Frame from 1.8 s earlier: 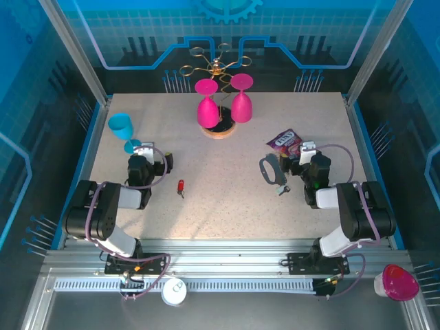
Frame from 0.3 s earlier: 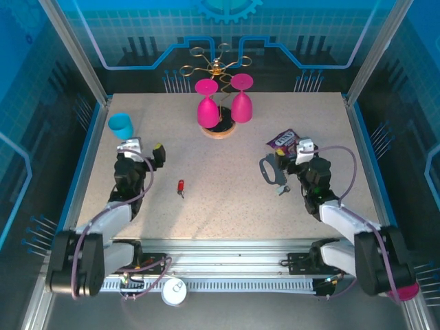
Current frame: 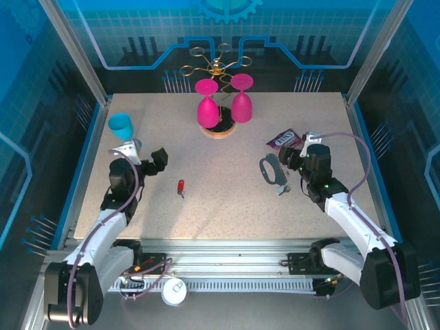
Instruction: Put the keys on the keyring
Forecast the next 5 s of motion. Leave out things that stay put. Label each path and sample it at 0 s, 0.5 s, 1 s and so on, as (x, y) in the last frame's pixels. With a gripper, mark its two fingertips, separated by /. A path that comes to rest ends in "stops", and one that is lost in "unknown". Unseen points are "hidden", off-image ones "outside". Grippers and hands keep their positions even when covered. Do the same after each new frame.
metal keyring plate with rings: (274, 170) (274, 170) (274, 170) (274, 170) (266, 179) (258, 188) (250, 197) (250, 197) (250, 197) (250, 196) (246, 178)
key with green tag: (283, 190) (283, 190) (283, 190) (283, 190) (280, 195) (277, 199) (274, 204) (274, 204) (274, 204) (274, 204) (257, 192)
robot's left gripper: (139, 152)/(161, 148) (178, 172)/(198, 172) (181, 182)/(201, 179) (177, 181)/(198, 178) (177, 181)/(198, 178) (183, 180)/(202, 177) (229, 172)/(242, 171) (238, 177)/(244, 177) (236, 180)/(243, 179) (239, 180)/(240, 180) (241, 167)/(241, 167)
robot's right gripper: (284, 147)/(301, 150) (279, 172)/(292, 175) (281, 176)/(290, 178) (283, 177)/(284, 178) (269, 192)/(269, 192) (262, 192)/(272, 191) (269, 187)/(279, 186) (270, 192)/(280, 192) (271, 193)/(280, 193) (271, 193)/(281, 193) (272, 189)/(282, 188)

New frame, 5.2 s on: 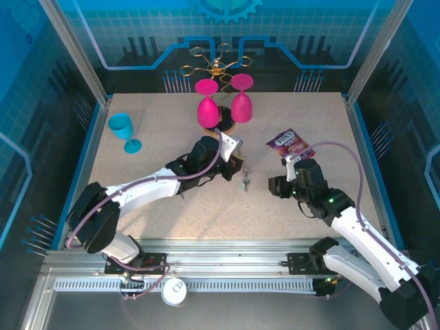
metal keyring plate with rings: (243, 166) (245, 195) (239, 189) (243, 193) (243, 197) (241, 194) (238, 195) stops
key with green tag: (246, 184) (255, 223) (234, 200) (243, 206) (243, 225) (240, 208) (238, 212) (240, 213) (236, 217) (238, 213) (236, 209)
robot's left gripper: (243, 161)/(243, 161) (242, 178)/(242, 178) (243, 183)/(243, 183) (243, 186)/(243, 186) (243, 186)/(243, 186) (243, 182)/(243, 186) (240, 180)/(240, 186) (236, 181)/(236, 188) (237, 185)/(237, 185) stops
robot's right gripper: (271, 180)/(281, 178) (261, 176)/(267, 169) (251, 189)/(253, 182) (246, 189)/(247, 183) (246, 188)/(247, 184) (246, 186)/(246, 185) (241, 185)/(241, 184) (241, 183)/(241, 183) (239, 186)/(239, 181) (242, 185)/(243, 178) (238, 187)/(239, 182)

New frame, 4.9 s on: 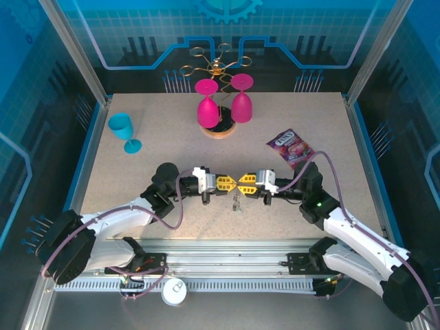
key with green tag: (236, 208) (234, 212) (234, 210) (233, 211) (233, 212) (234, 213) stops

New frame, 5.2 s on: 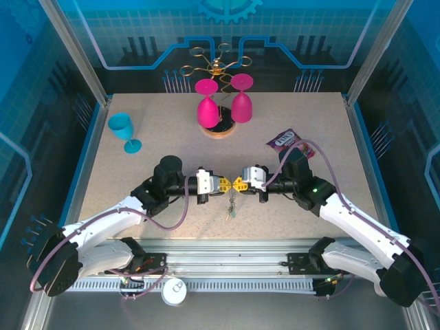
metal keyring plate with rings: (232, 195) (232, 195) (231, 191) (227, 182) (204, 157) (192, 157) (193, 156) (197, 158) (203, 162) (212, 167) (212, 167)
key with green tag: (231, 214) (233, 215) (232, 214) (232, 208) (208, 170) (196, 171) (196, 167) (198, 170) (203, 175) (213, 180) (212, 180)
key with red tag: hidden hidden hidden hidden (181, 188) (181, 188) hidden hidden (233, 198) stops
robot's left gripper: (231, 186)/(231, 187) (232, 187)/(232, 187) (231, 183)/(231, 183) (223, 168)/(224, 168) (196, 145)/(196, 145) (187, 144)/(187, 144) (188, 145)/(188, 144) (192, 146)/(192, 146) (203, 153)/(203, 153) (210, 157)/(210, 157) (210, 157)/(210, 157)
robot's right gripper: (234, 186)/(234, 185) (236, 188)/(237, 177) (247, 177)/(251, 167) (250, 171)/(253, 166) (224, 193)/(226, 188) (179, 203)/(185, 195) (177, 189)/(186, 185) (206, 196)/(207, 196) (239, 200)/(247, 199) (245, 202)/(254, 202) (239, 203)/(244, 203)

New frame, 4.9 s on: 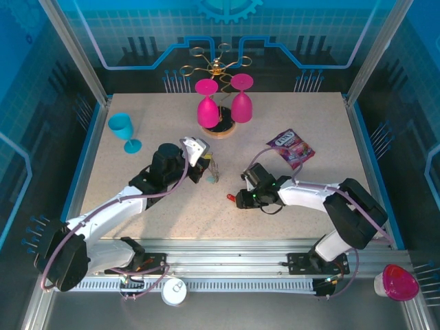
metal keyring plate with rings: (212, 167) (212, 168) (211, 168) (212, 168) (213, 169) (213, 170) (219, 182) (227, 199) stops
key with green tag: (212, 179) (212, 180) (211, 180) (212, 181) (212, 181) (212, 182) (221, 195) (230, 215) stops
key with red tag: (234, 200) (232, 199) (238, 200) (240, 204) (237, 202) (236, 202) (242, 195) (242, 192) (239, 195) (237, 193) (236, 192)
robot's left gripper: (210, 156)/(210, 157) (210, 157)/(210, 157) (209, 156)/(209, 157) (209, 158)/(209, 158) (210, 158)/(210, 159) (211, 159)/(211, 159) (219, 175)/(219, 175) (226, 190)/(226, 190) (229, 194)/(229, 194) stops
robot's right gripper: (239, 203)/(245, 203) (239, 202)/(241, 202) (239, 198)/(240, 198) (245, 206)/(245, 206) (240, 205)/(241, 205) (240, 206)/(240, 205) (246, 186)/(246, 185) (243, 191)/(243, 190) (239, 190)/(239, 189) stops

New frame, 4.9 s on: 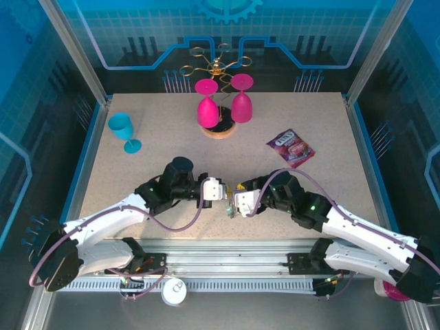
metal keyring plate with rings: (230, 201) (230, 200) (230, 199) (230, 198) (230, 196) (230, 193) (230, 194) (230, 194) (230, 192) (228, 188) (226, 183)
key with green tag: (230, 212) (230, 212) (230, 212) (230, 211) (230, 209) (230, 208) (230, 208) (230, 208) (229, 207) (227, 204) (224, 201)
robot's left gripper: (230, 192)/(230, 193) (229, 188)/(229, 188) (229, 189)/(229, 189) (229, 188)/(229, 188) (229, 187)/(229, 187) (229, 183)/(229, 184) stops

